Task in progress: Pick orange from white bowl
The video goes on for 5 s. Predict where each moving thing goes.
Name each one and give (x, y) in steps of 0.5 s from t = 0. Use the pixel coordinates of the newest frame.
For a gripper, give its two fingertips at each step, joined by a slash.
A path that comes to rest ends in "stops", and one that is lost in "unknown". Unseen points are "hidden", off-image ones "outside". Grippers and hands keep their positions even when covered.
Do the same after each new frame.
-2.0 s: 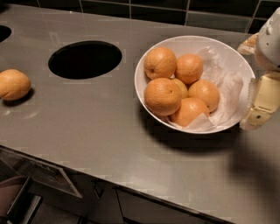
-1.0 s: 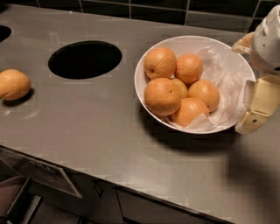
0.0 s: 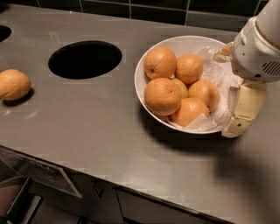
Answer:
robot gripper: (214, 59)/(224, 134) (207, 59)/(217, 131) (190, 65)/(201, 125) (173, 70)/(185, 123) (161, 68)/(174, 124) (155, 68)/(170, 122) (153, 72)/(165, 114) (152, 71)/(163, 112) (150, 70)/(163, 112) (149, 70)/(162, 111) (148, 72)/(161, 112)

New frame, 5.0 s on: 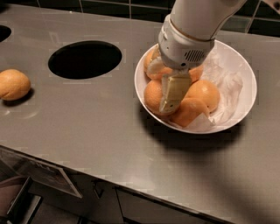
robot gripper: (148, 72)/(161, 112) (148, 75)/(161, 113) (149, 76)/(161, 114) (149, 78)/(162, 116) (150, 79)/(163, 117) (151, 80)/(163, 118) (151, 81)/(163, 119) (150, 82)/(161, 119) (150, 83)/(161, 119) (152, 82)/(163, 119) (155, 81)/(165, 118)

